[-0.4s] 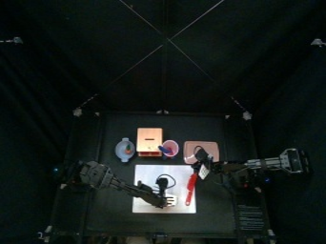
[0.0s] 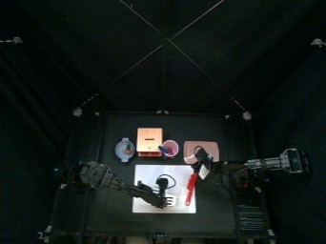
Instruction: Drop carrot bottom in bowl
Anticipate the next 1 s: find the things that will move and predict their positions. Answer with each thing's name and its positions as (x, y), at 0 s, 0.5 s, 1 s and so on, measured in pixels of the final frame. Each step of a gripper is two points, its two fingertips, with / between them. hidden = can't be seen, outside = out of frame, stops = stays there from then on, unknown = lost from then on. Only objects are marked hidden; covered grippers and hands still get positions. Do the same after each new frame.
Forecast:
left gripper: (172, 205)/(173, 199) (160, 201)/(162, 196) (139, 178)/(140, 173)

